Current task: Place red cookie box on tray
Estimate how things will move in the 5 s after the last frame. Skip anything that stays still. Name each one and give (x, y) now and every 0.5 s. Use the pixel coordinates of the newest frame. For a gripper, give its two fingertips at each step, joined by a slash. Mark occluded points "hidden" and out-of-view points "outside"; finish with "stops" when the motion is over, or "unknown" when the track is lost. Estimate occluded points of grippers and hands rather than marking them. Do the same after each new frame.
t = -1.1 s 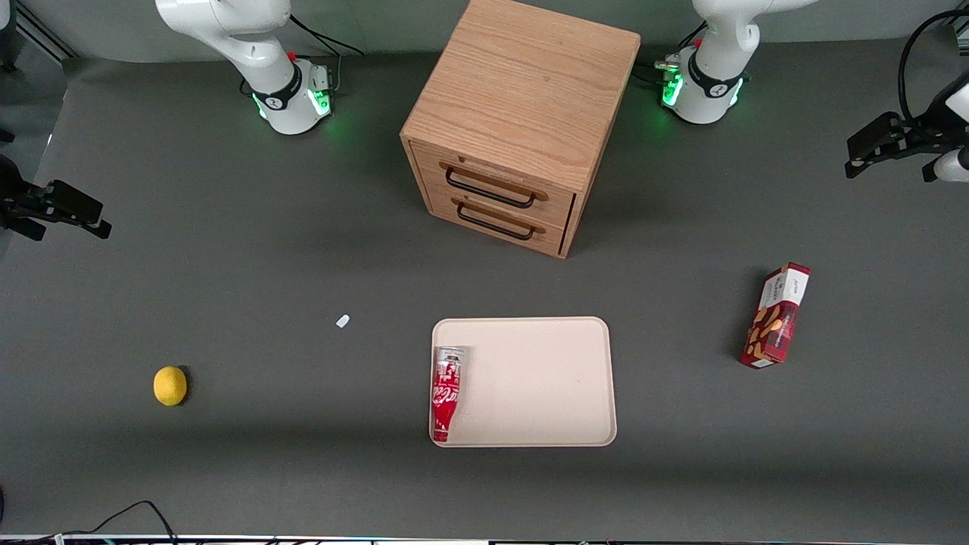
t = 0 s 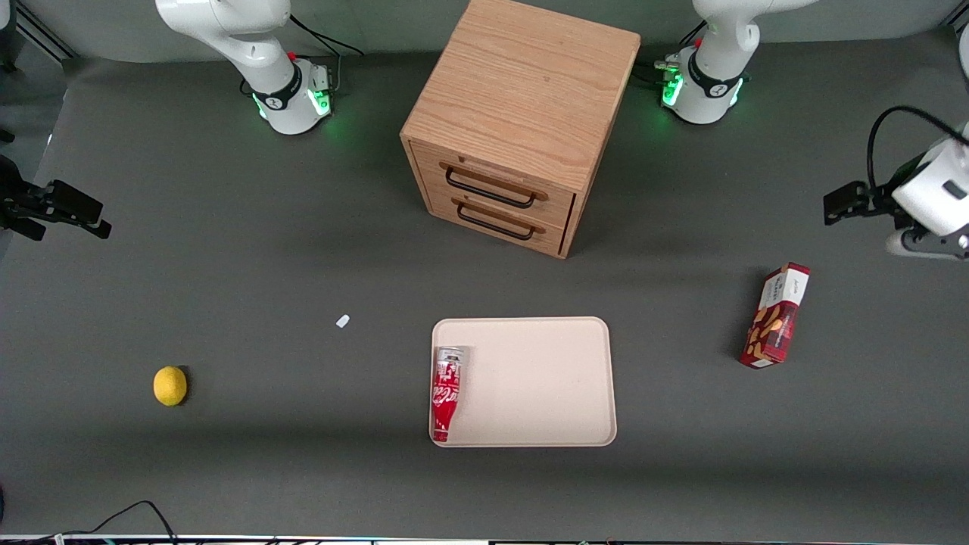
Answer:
red cookie box: (775, 315) (775, 315) (775, 315) (775, 315) (775, 315) (776, 315) (793, 318) (791, 320) (711, 339) (620, 364) (605, 369)
gripper: (828, 221)/(893, 225) (813, 272)/(870, 282) (793, 308)/(842, 324) (765, 309)/(809, 328) (764, 309)/(794, 323) (774, 315)/(781, 319) (789, 319)/(795, 322) (794, 320)/(802, 322) (693, 336)/(701, 336) (610, 368)/(616, 368) (601, 372)/(607, 371)

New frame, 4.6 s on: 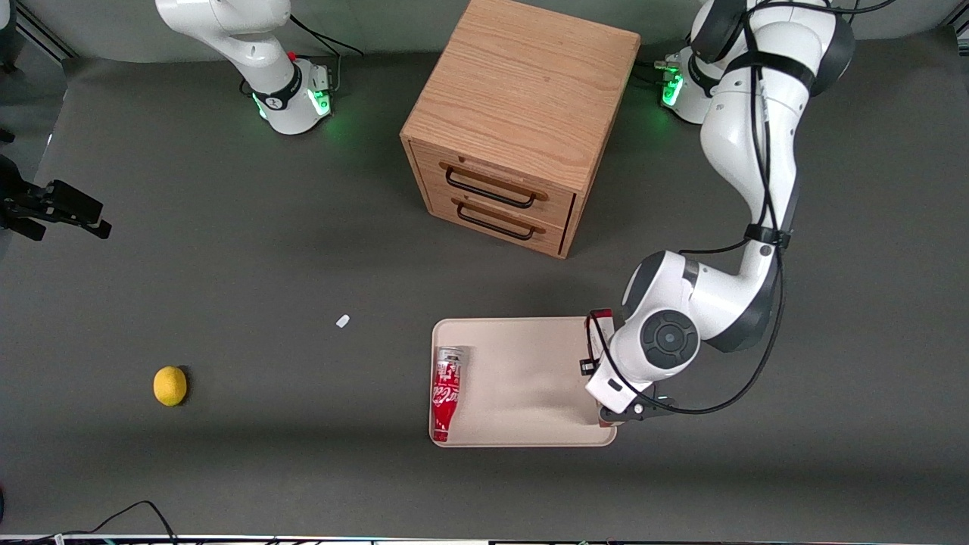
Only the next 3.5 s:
gripper: (604, 370)/(611, 369) (601, 372)/(607, 371) (594, 376)/(606, 375) (575, 381)/(618, 376) (583, 389)/(629, 384) (634, 372)/(686, 363) (768, 282)/(832, 278) (856, 198)/(927, 196)

